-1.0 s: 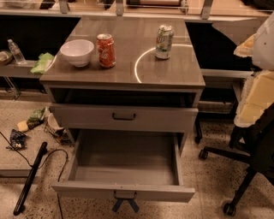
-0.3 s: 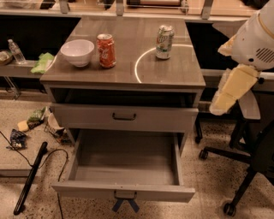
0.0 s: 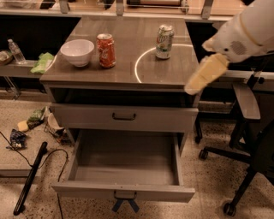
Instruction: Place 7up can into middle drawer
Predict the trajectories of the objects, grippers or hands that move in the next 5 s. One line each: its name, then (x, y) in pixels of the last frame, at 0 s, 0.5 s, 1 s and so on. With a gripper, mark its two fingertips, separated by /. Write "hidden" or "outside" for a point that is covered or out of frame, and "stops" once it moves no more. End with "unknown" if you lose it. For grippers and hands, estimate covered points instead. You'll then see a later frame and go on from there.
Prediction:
green and white 7up can: (164, 42) (164, 42) (164, 42) (165, 42) (164, 42) (164, 41) (165, 42) (189, 31) (208, 24) (198, 48) (188, 72)
robot gripper with yellow fingers: (190, 91)/(197, 77) (173, 65)/(182, 57) (173, 60)/(182, 53) (167, 54)/(174, 47) (160, 49)/(167, 42) (157, 45)/(162, 38) (157, 44)/(162, 37) (181, 34)/(186, 27) (197, 27)/(203, 21) (188, 51)/(193, 44) (178, 75)/(183, 66)

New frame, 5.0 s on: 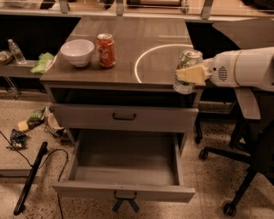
green and white 7up can: (188, 72) (177, 97) (164, 120) (154, 134) (147, 146) (138, 150) (130, 155) (123, 158) (119, 159) (123, 160) (127, 161)
robot gripper with yellow fingers: (178, 75)/(183, 66) (167, 100)/(173, 91) (155, 123)/(162, 114) (146, 137)/(154, 128) (140, 149)/(148, 140) (131, 155)/(139, 145) (123, 160)/(130, 150) (116, 164)/(123, 153) (113, 164)/(120, 152) (115, 167)/(129, 149) (116, 170)/(138, 146)

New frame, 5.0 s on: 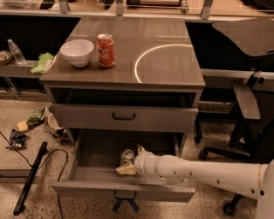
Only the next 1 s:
robot gripper with yellow fingers: (116, 170)/(138, 146) (139, 164)/(151, 150) (161, 157)/(164, 154)

